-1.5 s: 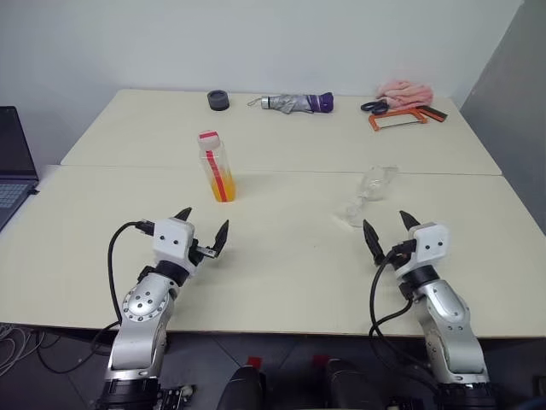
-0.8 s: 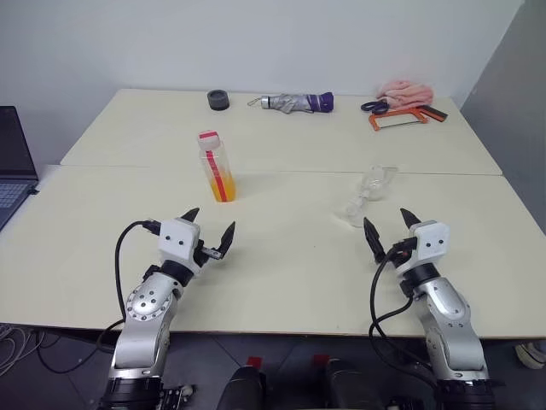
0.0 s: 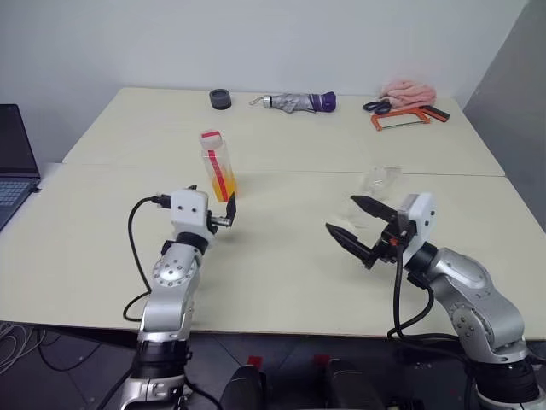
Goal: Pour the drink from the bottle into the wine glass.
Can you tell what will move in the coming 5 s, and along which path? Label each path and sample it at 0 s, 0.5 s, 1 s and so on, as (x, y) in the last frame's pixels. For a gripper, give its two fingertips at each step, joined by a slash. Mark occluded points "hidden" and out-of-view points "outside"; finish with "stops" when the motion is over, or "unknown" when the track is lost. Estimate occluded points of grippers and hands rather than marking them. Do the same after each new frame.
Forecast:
clear bottle with orange drink: (218, 169) (218, 169) (218, 169) (218, 169) (218, 169) (220, 169) (223, 169) (225, 169) (226, 170) (235, 170) (281, 195)
bottle cap with red stripe: (209, 139) (209, 139) (209, 139) (209, 139) (209, 139) (212, 138) (217, 137) (219, 138) (221, 139) (229, 139) (280, 166)
left gripper: (196, 184)/(235, 191) (195, 174)/(236, 178) (193, 163)/(237, 165) (192, 157)/(237, 158) (192, 152)/(237, 153) (197, 152)/(234, 152) (206, 151)/(232, 151) (208, 150)/(234, 150) (210, 149)/(236, 149) (219, 148)/(245, 149) (277, 170)/(295, 187)
right gripper: (325, 224)/(351, 196) (313, 226)/(336, 195) (300, 227)/(321, 194) (294, 227)/(314, 193) (292, 227)/(312, 193) (292, 227)/(312, 193) (291, 227)/(311, 193) (290, 228)/(310, 194) (290, 229)/(309, 195) (292, 228)/(311, 193) (297, 214)/(322, 179)

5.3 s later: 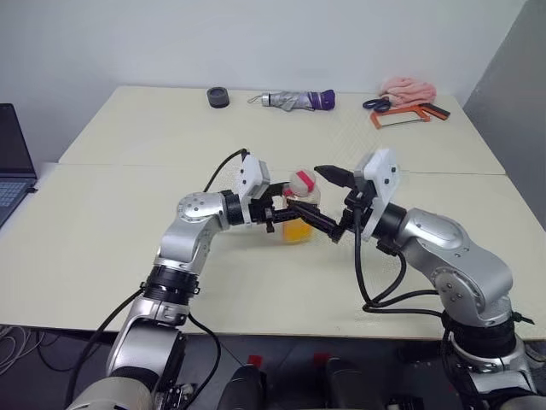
left gripper: (305, 184)/(313, 210) (305, 188)/(314, 214) (307, 188)/(314, 213) (304, 184)/(310, 208) (304, 184)/(310, 208) (304, 184)/(311, 209) (305, 185)/(311, 210) (307, 187)/(313, 211) (309, 189)/(314, 213) (312, 193)/(317, 218) (312, 193)/(318, 218)
right gripper: (287, 200)/(314, 167) (280, 196)/(307, 167) (283, 197)/(299, 169) (299, 200)/(312, 167) (288, 189)/(305, 164) (276, 179)/(298, 161) (279, 179)/(301, 160) (278, 184)/(306, 159) (279, 181)/(302, 162) (283, 191)/(294, 173) (288, 197)/(295, 173)

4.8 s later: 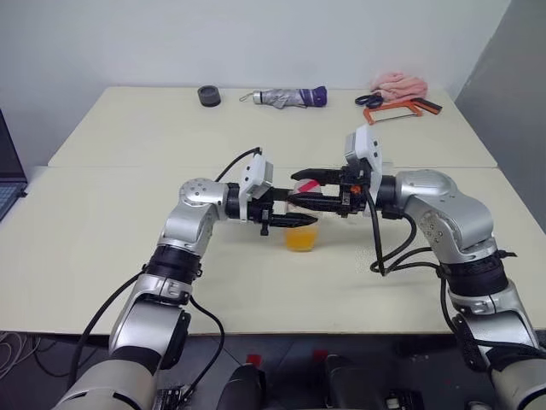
right gripper: (287, 198)/(290, 176) (290, 194)/(303, 167) (293, 190)/(316, 159) (296, 189)/(326, 155) (293, 189)/(323, 156) (290, 189)/(320, 157) (290, 190)/(319, 159) (288, 190)/(317, 158) (286, 189)/(316, 157) (289, 188)/(319, 156) (292, 190)/(321, 159)

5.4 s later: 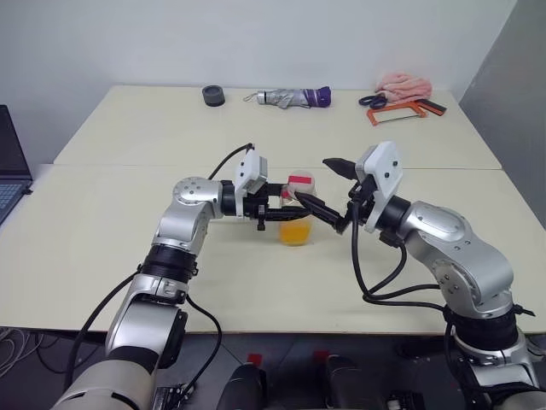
clear bottle with orange drink: (297, 210) (297, 210) (297, 210) (296, 211) (295, 212) (295, 211) (292, 206) (254, 183) (190, 160) (180, 162) (178, 162)
bottle cap with red stripe: (301, 182) (301, 183) (301, 183) (300, 176) (299, 170) (376, 219) (421, 252) (431, 256) hidden hidden hidden
left gripper: (305, 187)/(311, 212) (305, 187)/(311, 212) (305, 187)/(311, 212) (305, 188)/(311, 213) (305, 190)/(311, 214) (304, 188)/(310, 211) (300, 184)/(307, 206) (253, 162)/(268, 176) (175, 141)/(200, 144) (161, 149)/(194, 153) (167, 171)/(207, 176)
right gripper: (293, 192)/(322, 161) (293, 196)/(320, 165) (282, 197)/(308, 164) (283, 185)/(302, 159) (284, 173)/(297, 154) (362, 217)/(376, 206) (401, 249)/(421, 237) (352, 240)/(377, 215) (260, 210)/(280, 176) (251, 211)/(272, 176) (265, 217)/(284, 185)

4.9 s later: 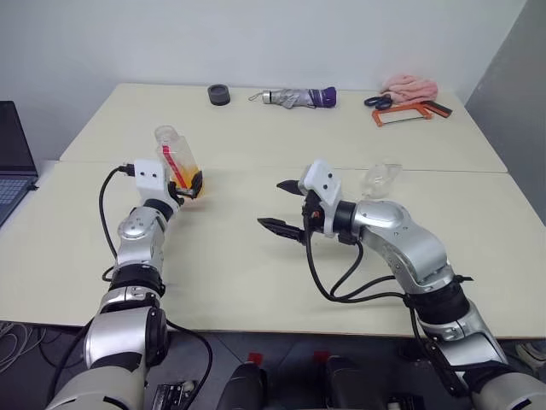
clear bottle with orange drink: (178, 162) (177, 163) (175, 164) (174, 164) (174, 164) (174, 164) (174, 164) (174, 164) (169, 165) (165, 167) (165, 167)
clear wine glass: (368, 193) (368, 193) (368, 193) (367, 189) (364, 170) (361, 150) (354, 147) (356, 162) (328, 169) (289, 170) (287, 172)
left gripper: (159, 167)/(201, 170) (199, 184)/(230, 199) (240, 201)/(258, 228) (271, 216)/(278, 254) (271, 220)/(279, 258) (272, 224)/(279, 262) (272, 225)/(279, 262) (272, 225)/(279, 262) (250, 218)/(263, 249) (221, 208)/(243, 233) (225, 189)/(248, 216)
right gripper: (257, 220)/(276, 185) (300, 208)/(314, 186) (343, 196)/(353, 186) (361, 191)/(367, 188) (354, 182)/(360, 179) (347, 172)/(352, 169) (344, 172)/(349, 169) (346, 185)/(352, 182) (319, 190)/(325, 187) (284, 191)/(292, 187) (279, 200)/(294, 189)

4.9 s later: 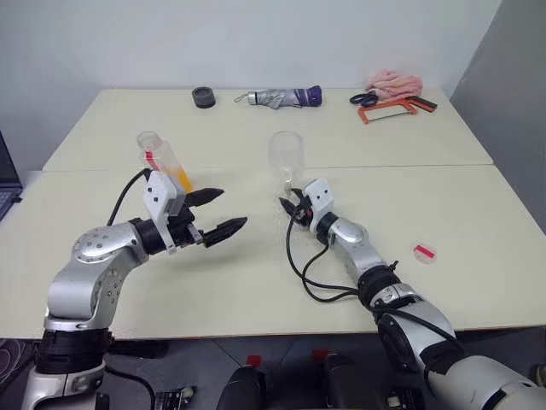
clear bottle with orange drink: (165, 167) (165, 167) (165, 167) (172, 165) (177, 164) (177, 164) (177, 164) (178, 163) (192, 153) (227, 129) (254, 114)
left gripper: (224, 191)/(248, 218) (225, 181)/(249, 208) (220, 172)/(247, 198) (172, 186)/(208, 198) (145, 188)/(186, 192) (149, 178)/(188, 183) (154, 169)/(190, 175) (159, 159)/(189, 164) (177, 144)/(202, 150) (217, 119)/(240, 132) (254, 101)/(267, 124)
right gripper: (279, 197)/(292, 189) (280, 210)/(303, 192) (295, 217)/(318, 196) (288, 233)/(307, 202) (280, 243)/(297, 206) (274, 241)/(291, 204) (268, 239)/(286, 201) (267, 237)/(285, 199) (272, 228)/(291, 191) (285, 204)/(311, 172) (297, 184)/(328, 160)

